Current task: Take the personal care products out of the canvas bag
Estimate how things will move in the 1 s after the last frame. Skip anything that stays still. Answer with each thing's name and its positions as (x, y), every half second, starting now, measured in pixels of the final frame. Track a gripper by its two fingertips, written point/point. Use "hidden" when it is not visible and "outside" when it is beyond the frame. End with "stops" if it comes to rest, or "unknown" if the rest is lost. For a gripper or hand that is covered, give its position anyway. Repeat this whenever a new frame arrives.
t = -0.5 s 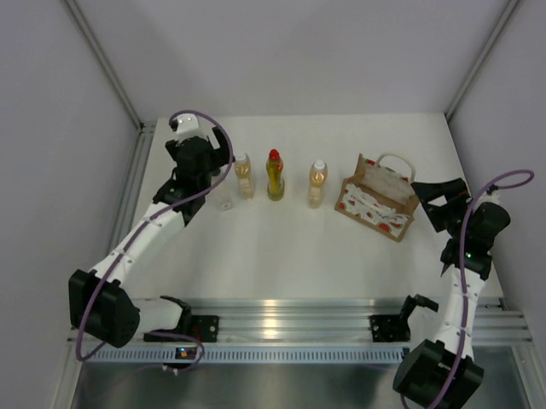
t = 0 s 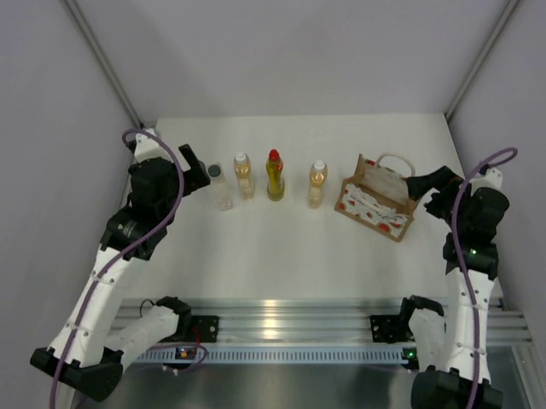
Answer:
robot's left gripper: (170, 176)/(201, 164) (145, 206)/(180, 196) (136, 223)/(172, 214)
robot's right gripper: (409, 178)/(433, 192) (393, 186)/(428, 188) (401, 208)/(439, 208)

